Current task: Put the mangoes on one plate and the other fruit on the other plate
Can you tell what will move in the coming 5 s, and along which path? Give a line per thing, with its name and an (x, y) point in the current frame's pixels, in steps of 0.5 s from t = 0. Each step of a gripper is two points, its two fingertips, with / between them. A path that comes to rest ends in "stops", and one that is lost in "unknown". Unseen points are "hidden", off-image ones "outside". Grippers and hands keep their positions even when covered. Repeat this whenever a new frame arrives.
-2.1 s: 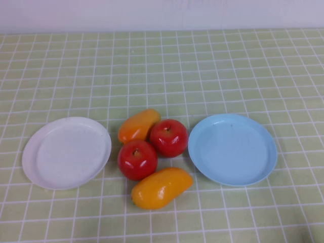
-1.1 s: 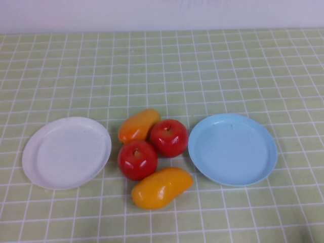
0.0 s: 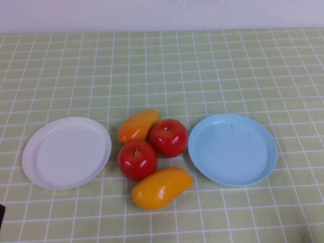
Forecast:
red apple: (138, 160) (138, 160) (138, 160) (138, 160) (138, 160) (138, 160) (138, 160) (138, 158) (122, 150) (73, 130) (50, 141)
robot's left gripper: outside (22, 195)/(22, 195) (45, 158)/(45, 158) (108, 137)/(108, 137) (130, 138)/(143, 151) (127, 139)/(153, 160) (124, 148)/(151, 165) (129, 148)/(152, 163) (114, 127)/(136, 144) (62, 110)/(88, 123) (28, 130)/(57, 139)

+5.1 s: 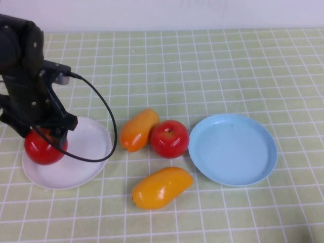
red apple: (46, 145) (44, 148) (42, 151) (41, 154) stops
red apple: (170, 139) (170, 139) (170, 139) (169, 139) (169, 139) (169, 138) (168, 111) (154, 93) (137, 79) (94, 107) (87, 132)
robot's left gripper: (31, 134)/(59, 142) (38, 126)/(71, 133) (135, 111)/(162, 126) (162, 116)/(183, 140) (160, 125)/(181, 149) (163, 125)/(180, 145) (160, 96)/(180, 117) (154, 79)/(175, 100) (123, 64)/(148, 81) (69, 90)/(96, 102) (73, 129)/(98, 140)

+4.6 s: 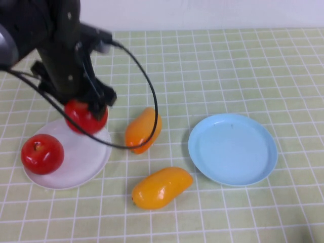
red apple: (86, 115) (87, 136) (88, 148) (88, 151) stops
robot's left gripper: (70, 103)/(98, 114) (74, 132)/(99, 143) (74, 121)/(103, 135) (77, 103)/(80, 104) (27, 109)/(27, 109) outside outside outside outside outside outside

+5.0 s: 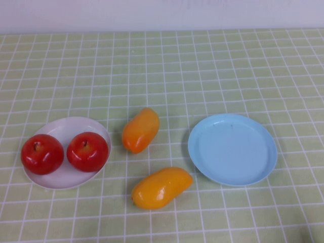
yellow-orange mango: (161, 188) (161, 188) (161, 188) (161, 188) (161, 188) (161, 188) (161, 188) (162, 187) (163, 186) (161, 171) (200, 133)
robot's right gripper: outside outside outside outside (251, 150)/(251, 150) (191, 179)/(194, 175) (165, 206)/(156, 174) (166, 210)/(155, 182) (160, 203)/(151, 176) (155, 200)/(151, 174) (184, 132)/(205, 121)

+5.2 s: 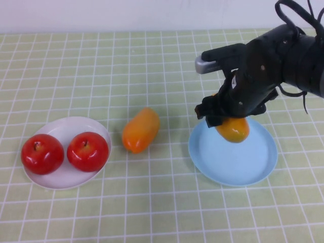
orange mango: (141, 130) (141, 130) (141, 130) (142, 130) (150, 129) (157, 129) (192, 125) (214, 130) (222, 136) (225, 142) (221, 144)
yellow-orange mango: (229, 118) (227, 136) (217, 140) (224, 138) (233, 137) (242, 136) (242, 136) (248, 135) (252, 135) stops
robot's right gripper: (209, 122)/(233, 116) (208, 138)/(233, 132) (185, 120)/(218, 117) (125, 116)/(155, 120) (130, 125)/(159, 127) (140, 130)/(163, 127) (176, 117)/(202, 110) (196, 138)/(221, 131) (203, 138)/(229, 131) (204, 147)/(233, 139) (206, 122)/(232, 115)

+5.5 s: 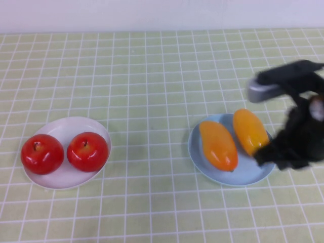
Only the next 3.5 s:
robot's right gripper: (279, 160)/(280, 160) (323, 202)/(323, 202) outside outside outside outside outside outside

